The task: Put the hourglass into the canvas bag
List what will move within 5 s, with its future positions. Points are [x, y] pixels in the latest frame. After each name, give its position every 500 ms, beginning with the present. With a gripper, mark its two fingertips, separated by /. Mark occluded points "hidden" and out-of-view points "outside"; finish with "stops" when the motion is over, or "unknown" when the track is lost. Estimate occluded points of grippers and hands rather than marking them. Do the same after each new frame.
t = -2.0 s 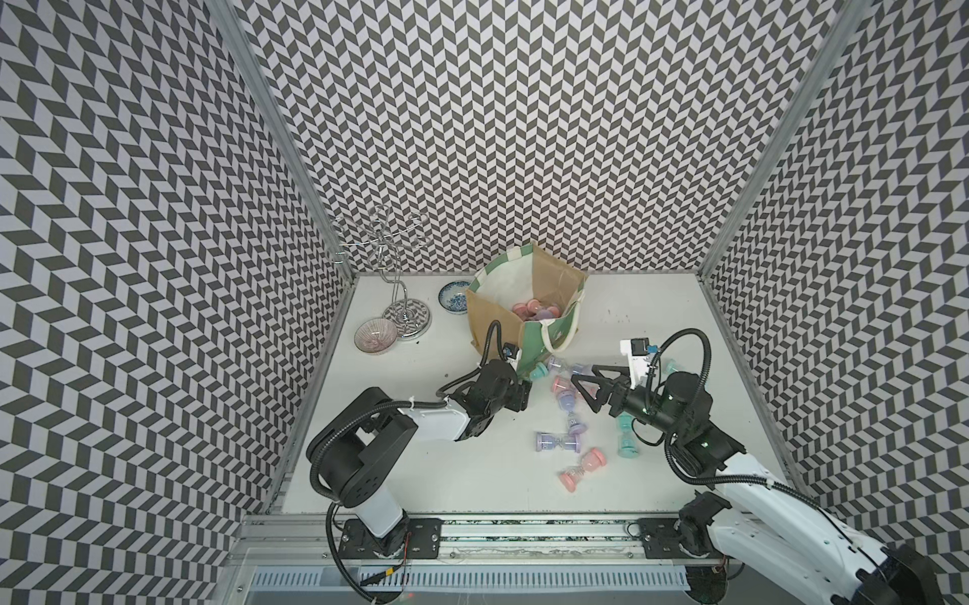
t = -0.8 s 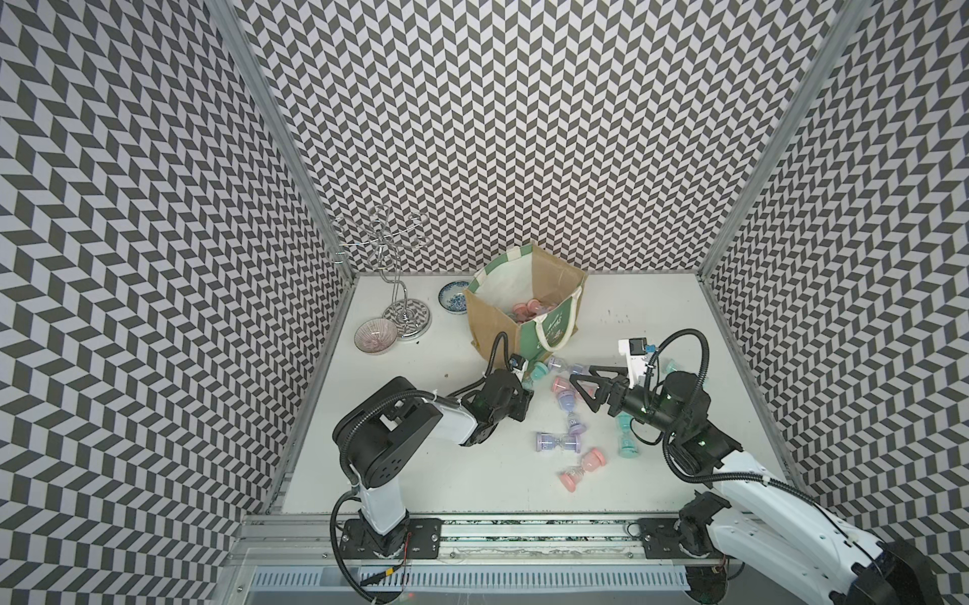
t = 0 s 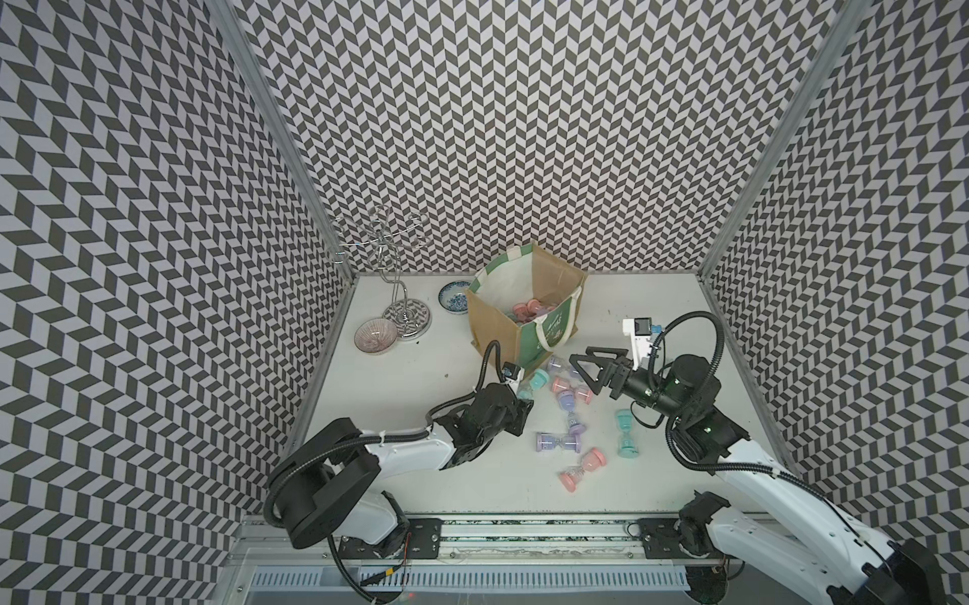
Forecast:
teal hourglass: [530, 389] [527, 369] [535, 315] [522, 275] [527, 277] hidden [522, 310] stops
robot's left gripper: [517, 397]/[530, 402] [512, 382]/[526, 387] [519, 323]/[536, 328] [505, 282]/[520, 285] [512, 283]/[526, 286] [509, 296]/[522, 300] [506, 293]/[524, 298] [502, 264]/[527, 268] [502, 307]/[530, 315] [521, 381]/[547, 398] [531, 412]/[556, 434]
robot's right gripper: [570, 358]/[585, 351] [574, 340]/[586, 332] [573, 317]/[583, 307] [574, 303]/[585, 294] [577, 295]/[592, 291] [575, 297]/[591, 293] [577, 298]/[594, 296] [584, 304]/[603, 303] [584, 332]/[604, 334] [577, 377]/[599, 377] [581, 400]/[602, 396]

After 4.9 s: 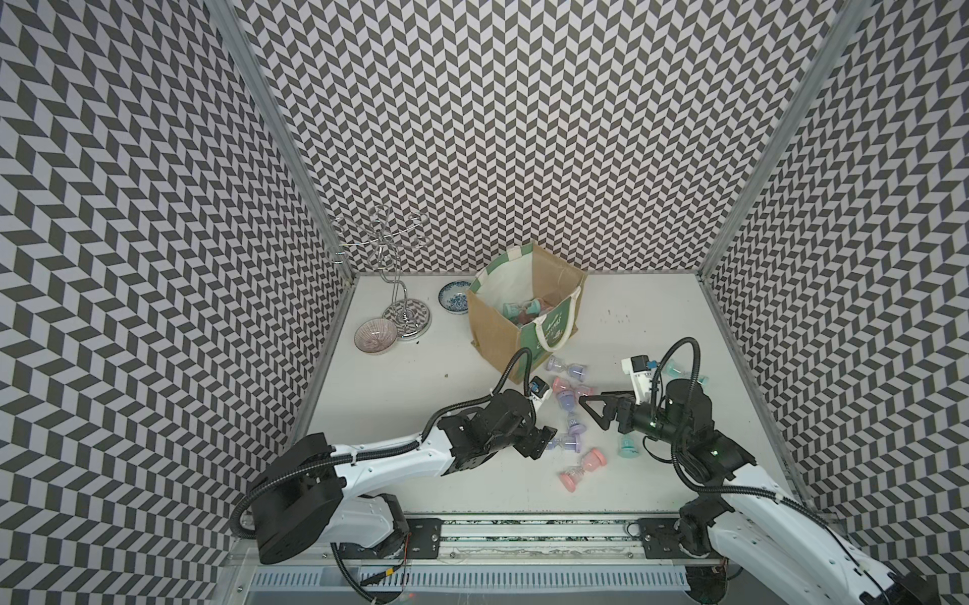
purple hourglass: [557, 442] [557, 442] [557, 442] [559, 443] [560, 443] [558, 433] [554, 406] [548, 358] [534, 310] [528, 284] [531, 284]
robot's left gripper: [530, 410]/[555, 432] [536, 424]/[559, 447] [539, 432]/[561, 454] [543, 436]/[560, 452] [545, 434]/[559, 448] [543, 423]/[557, 436] [534, 400]/[551, 411] [525, 358]/[544, 366] [508, 305]/[527, 309] [505, 277]/[523, 279] [515, 278]/[531, 280]
robot's right gripper: [580, 399]/[600, 395] [584, 403]/[604, 398] [584, 402]/[605, 397] [584, 401]/[605, 397] [584, 401]/[605, 397] [585, 400]/[606, 396] [586, 389]/[607, 384] [587, 376]/[604, 371] [581, 355]/[596, 350] [579, 339]/[597, 334] [577, 335]/[597, 332]

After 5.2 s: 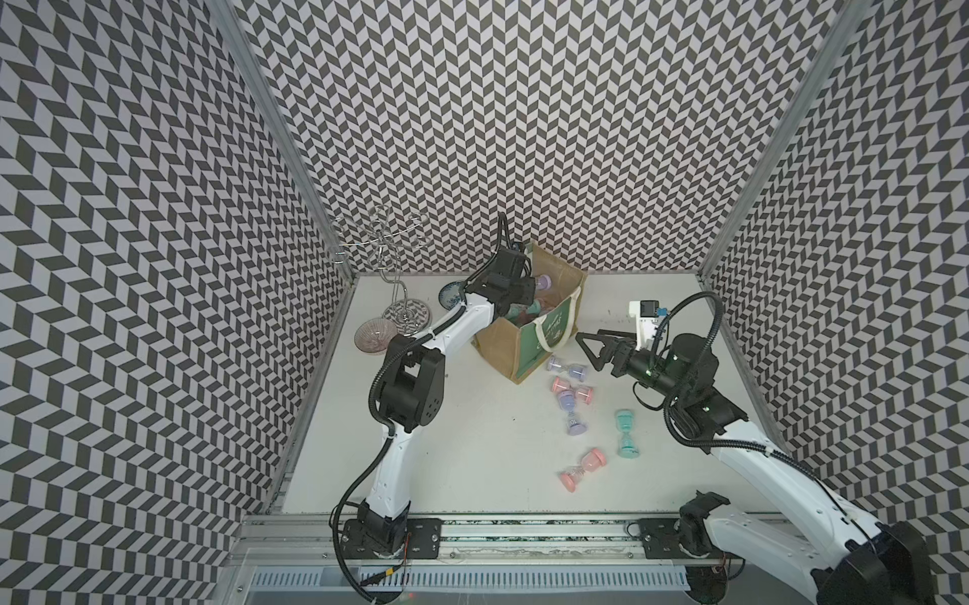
purple hourglass: [533, 287] [531, 296] [531, 303] [531, 312] stops
robot's left gripper: [516, 283]/[532, 285] [515, 291]/[530, 294] [512, 275]/[533, 278] [518, 261]/[545, 265] [531, 318]/[562, 324] [546, 381]/[578, 389] [552, 414]/[584, 422] [552, 418]/[583, 428] [541, 421]/[565, 428] [542, 421]/[560, 424] [538, 418]/[554, 420]
robot's right gripper: [578, 335]/[598, 332] [578, 335]/[598, 332] [580, 336]/[600, 334] [586, 340]/[605, 337] [591, 369]/[615, 370] [597, 396]/[624, 400] [599, 401]/[628, 408] stops

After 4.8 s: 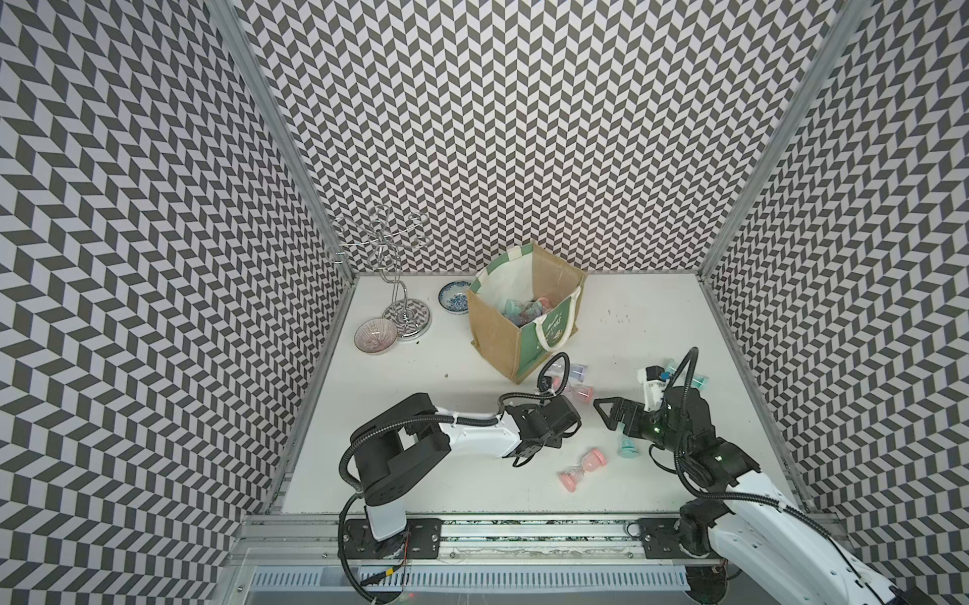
purple hourglass: hidden hidden hidden hidden [541, 330] [521, 281] [530, 287] [533, 295] [527, 301] [531, 310] hidden
robot's left gripper: [538, 421]/[554, 424] [535, 415]/[551, 417] [531, 406]/[547, 410] [542, 371]/[559, 376] [526, 317]/[544, 320] [503, 275]/[518, 272] [515, 279]/[528, 275] [521, 285]/[533, 281] [516, 287]/[534, 282] [512, 271]/[538, 265] [520, 274]/[552, 277]
robot's right gripper: [595, 402]/[622, 408] [594, 401]/[621, 407] [588, 396]/[612, 397] [587, 387]/[609, 387] [585, 370]/[604, 368] [580, 358]/[598, 357] [575, 355]/[594, 355] [576, 354]/[595, 355] [576, 354]/[596, 355] [581, 352]/[601, 354] [591, 355]/[614, 360]

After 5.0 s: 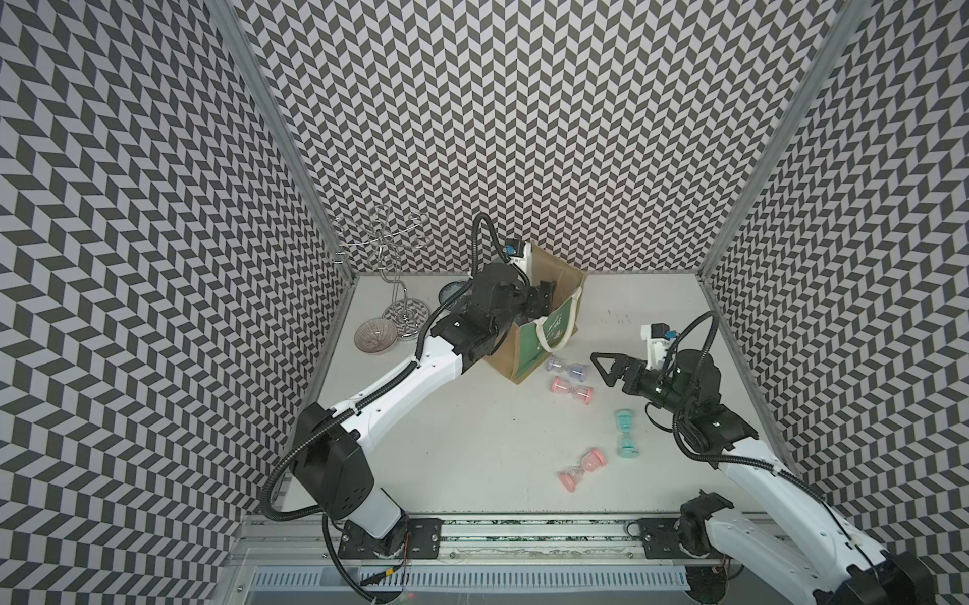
pink hourglass: [572, 390] [572, 390] [572, 390] [572, 390] [574, 391] [575, 398] [575, 400] [572, 401] [570, 397] [563, 378] [551, 334]
robot's left gripper: [523, 277]/[555, 282] [554, 326]/[578, 351] [560, 352]/[577, 377] [566, 364]/[580, 389] [565, 374]/[578, 398] [566, 392]/[577, 414] [568, 397]/[576, 413] [566, 400]/[573, 413] [564, 394]/[572, 407] [555, 376]/[566, 389] [542, 328]/[557, 337]
robot's right gripper: [592, 355]/[615, 361] [602, 374]/[629, 384] [604, 391]/[632, 401] [604, 391]/[631, 401] [604, 391]/[631, 401] [604, 392]/[631, 401] [604, 391]/[631, 401] [604, 389]/[631, 399] [603, 389]/[629, 398] [599, 375]/[621, 378] [594, 357]/[611, 357]

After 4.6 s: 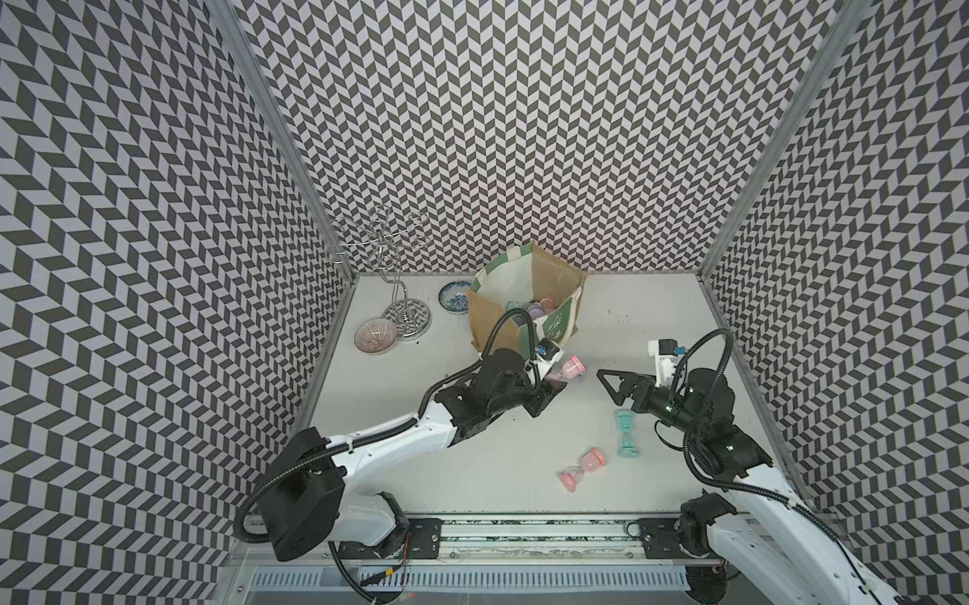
pink hourglass: [562, 374] [550, 327] [538, 281] [539, 278] hidden hidden [527, 309] hidden hidden [527, 309] [527, 309]
robot's left gripper: [553, 372]/[565, 384] [539, 318]/[554, 326] [527, 283]/[542, 287] [527, 288]/[541, 292] [520, 301]/[533, 305] [513, 306]/[529, 312] [507, 288]/[526, 294] [516, 277]/[537, 289] [571, 314]/[584, 340] [586, 347]/[593, 374] [584, 357]/[590, 382]
robot's right gripper: [598, 372]/[620, 375] [592, 354]/[610, 354] [579, 344]/[596, 343] [574, 342]/[593, 341] [574, 339]/[593, 339] [578, 336]/[598, 335] [581, 339]/[602, 339] [602, 353]/[627, 357] [612, 370]/[641, 378] [609, 386]/[638, 394] [608, 393]/[636, 402]

